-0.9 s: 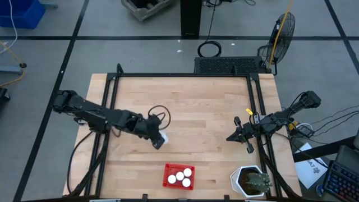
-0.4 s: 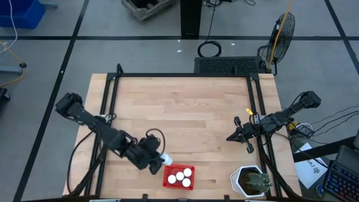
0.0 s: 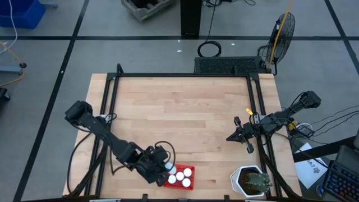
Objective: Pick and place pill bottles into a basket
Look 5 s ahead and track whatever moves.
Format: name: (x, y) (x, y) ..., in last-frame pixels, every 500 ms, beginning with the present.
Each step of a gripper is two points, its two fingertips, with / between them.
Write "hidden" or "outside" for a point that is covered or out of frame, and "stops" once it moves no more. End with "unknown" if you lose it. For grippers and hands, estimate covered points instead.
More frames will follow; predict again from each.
robot's left gripper: (167, 165)/(169, 170) (167, 166)/(170, 171) (168, 167)/(171, 172) (170, 169)/(173, 176) (171, 167)/(174, 176) (167, 157)/(168, 159) (164, 134)/(166, 136) (151, 131)/(152, 134) (144, 122)/(144, 124) (141, 118)/(140, 121) (140, 116)/(140, 119)
robot's right gripper: (227, 139)/(227, 139) (227, 139)/(227, 139) (227, 139)/(227, 139) (227, 139)/(227, 139) (227, 139)/(227, 139) (227, 139)/(227, 139) (227, 139)/(227, 139) (226, 130)/(226, 130) (230, 130)/(230, 129) (229, 123)/(229, 123) (229, 130)/(229, 130)

